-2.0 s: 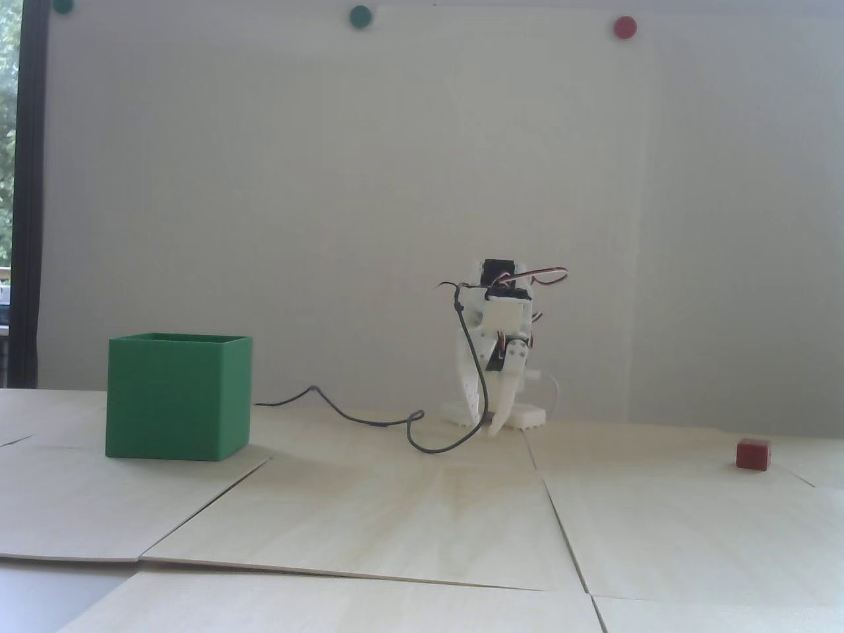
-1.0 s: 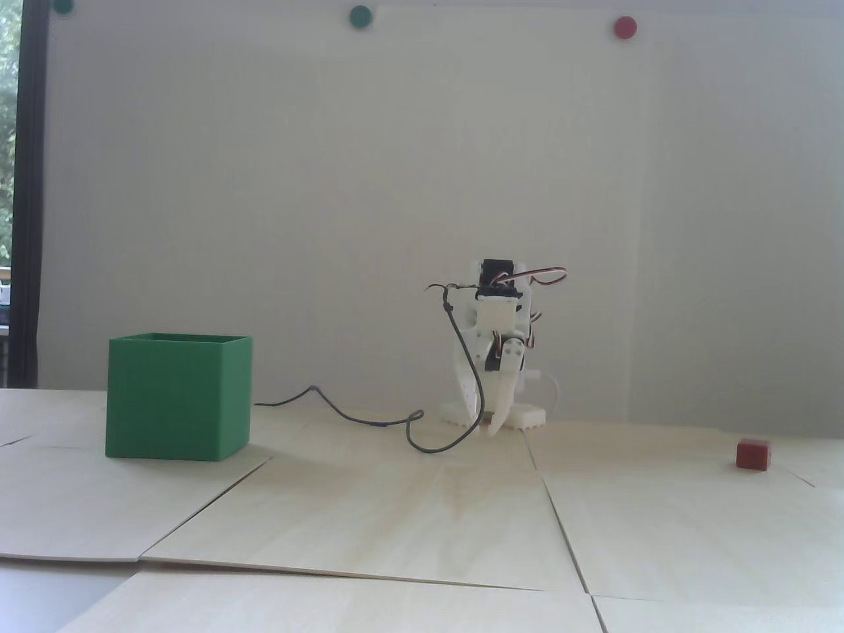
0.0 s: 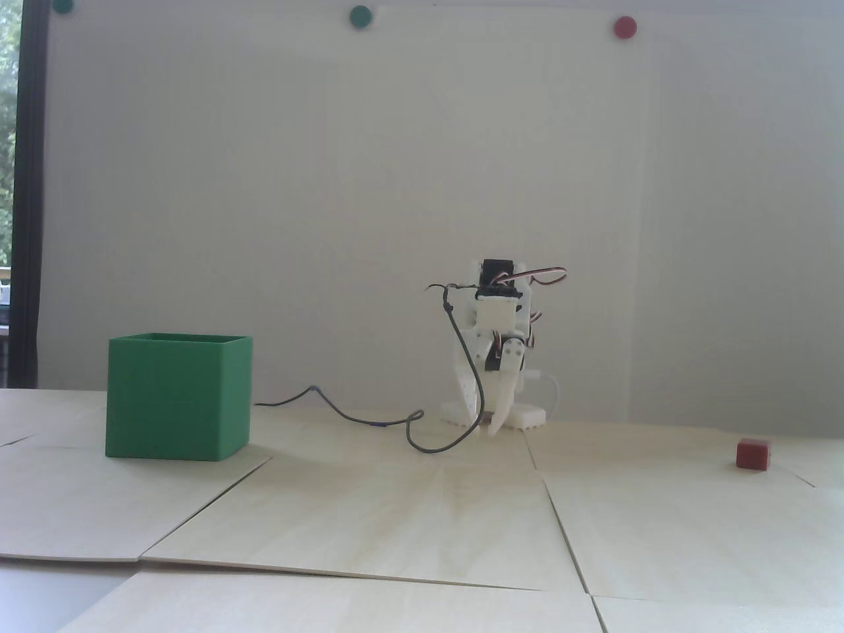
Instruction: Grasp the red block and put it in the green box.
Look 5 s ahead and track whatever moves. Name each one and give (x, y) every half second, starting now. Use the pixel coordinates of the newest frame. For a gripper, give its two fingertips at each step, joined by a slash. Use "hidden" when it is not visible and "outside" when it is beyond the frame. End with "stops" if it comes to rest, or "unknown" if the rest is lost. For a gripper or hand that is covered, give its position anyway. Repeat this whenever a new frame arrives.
gripper: (484, 424)/(484, 424) (484, 424)/(484, 424) (513, 414)/(513, 414) (582, 337)/(599, 338) (633, 379)/(653, 378) (689, 391)/(705, 390) (733, 395)/(746, 393) (741, 404)/(753, 403) (711, 390)/(723, 389) (690, 391)/(705, 390) (718, 426)/(733, 425)

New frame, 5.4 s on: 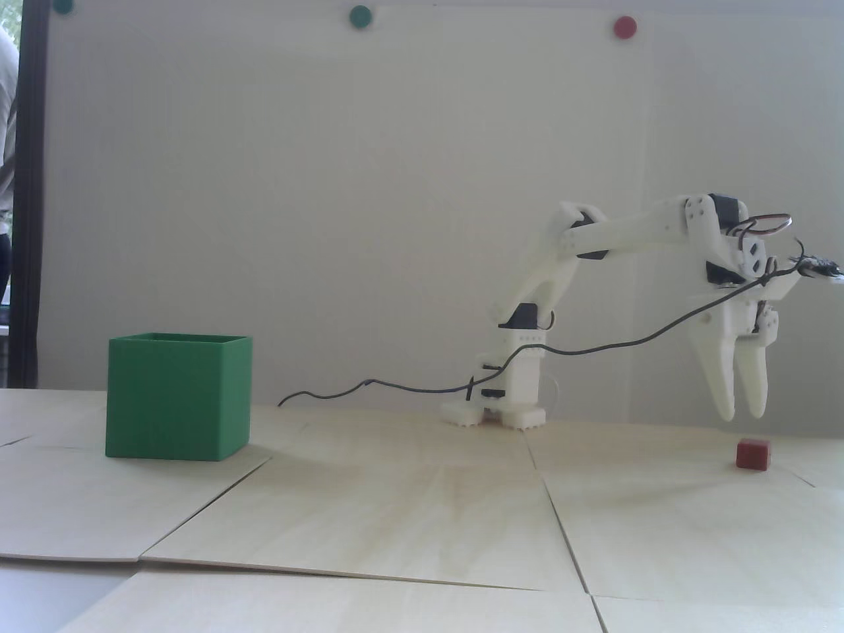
gripper: (745, 417)/(760, 416) (734, 416)/(748, 414) (734, 414)/(745, 413) (735, 414)/(746, 412) (718, 435)/(730, 432) (716, 436)/(726, 433) (740, 441)/(752, 439) (761, 445)/(774, 444) (765, 456)/(778, 455) (743, 454)/(753, 452) (722, 450)/(733, 447)

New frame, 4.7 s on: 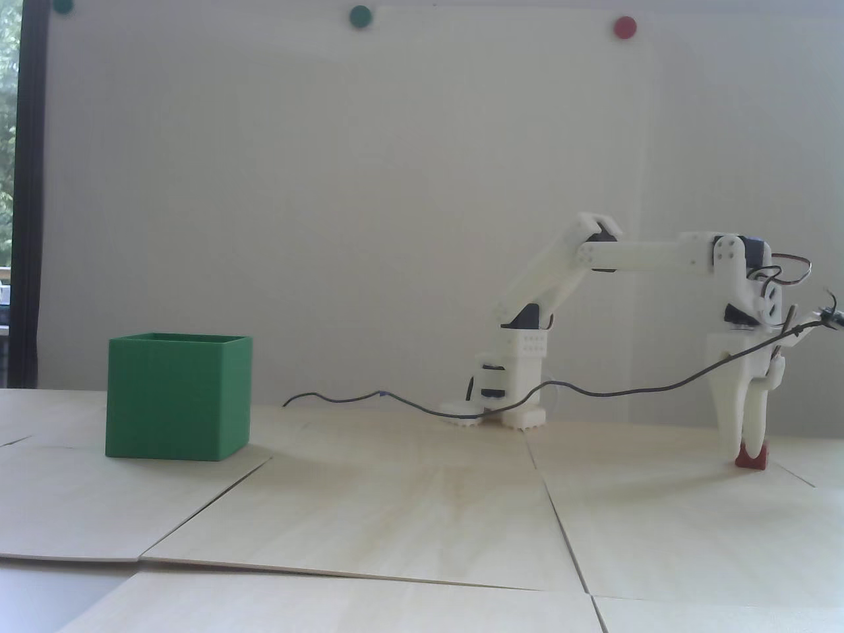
gripper: (741, 454)/(751, 452) (724, 433)/(734, 430) (746, 424)/(757, 422) (766, 415)/(776, 414) (729, 414)/(737, 412) (729, 416)/(737, 414) (721, 435)/(730, 433) (720, 436)/(729, 434) (734, 441)/(744, 439) (754, 442)/(764, 441) (760, 444)/(772, 442)

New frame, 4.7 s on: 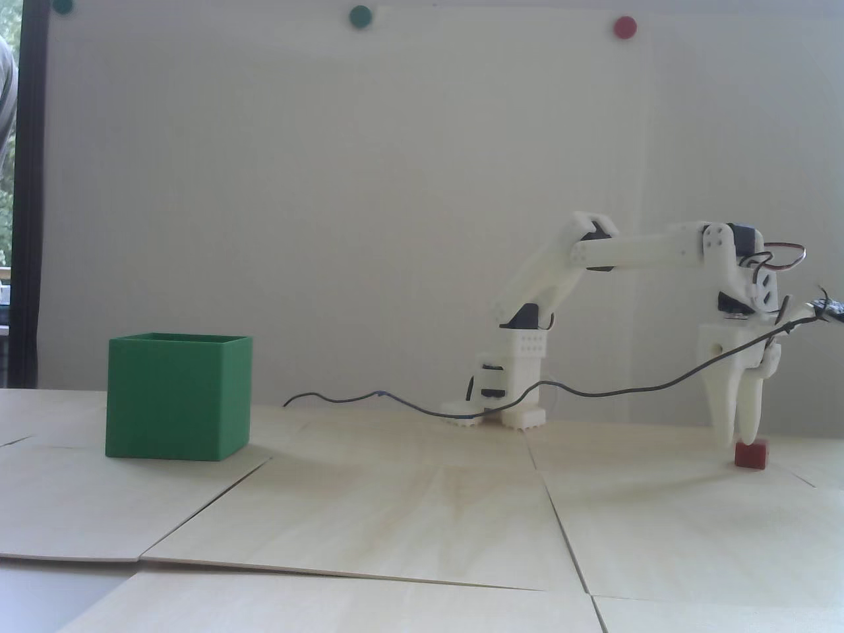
gripper: (744, 444)/(756, 442) (790, 439)/(804, 438) (802, 468)/(821, 465) outside (801, 422)/(814, 420) (690, 426)/(691, 426) (644, 471)/(644, 471) (504, 375)/(505, 375) (490, 271)/(490, 271) (473, 72)/(473, 72) (504, 162)/(504, 162)

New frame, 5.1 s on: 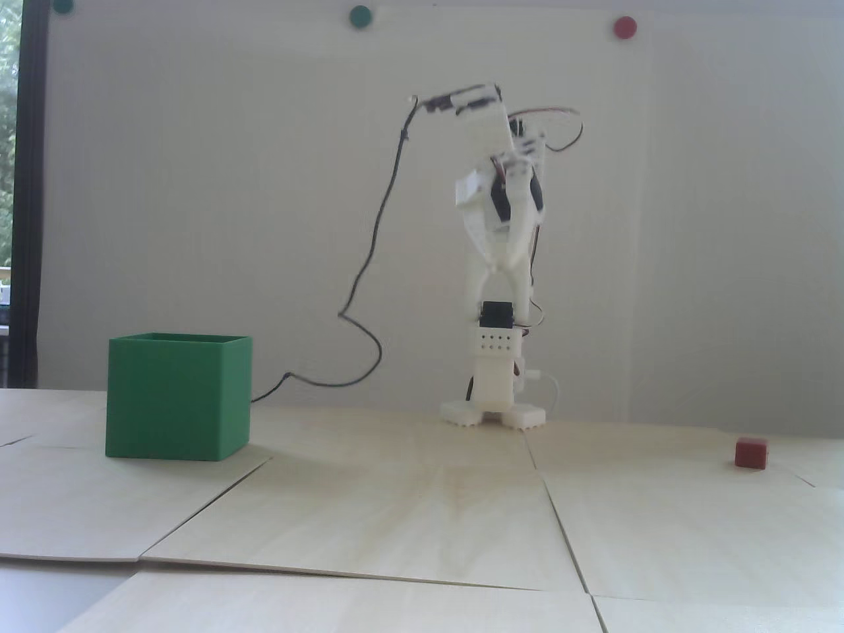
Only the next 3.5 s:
gripper: (501, 240)/(501, 240) (501, 435)/(501, 435) (518, 453)/(518, 453) stops

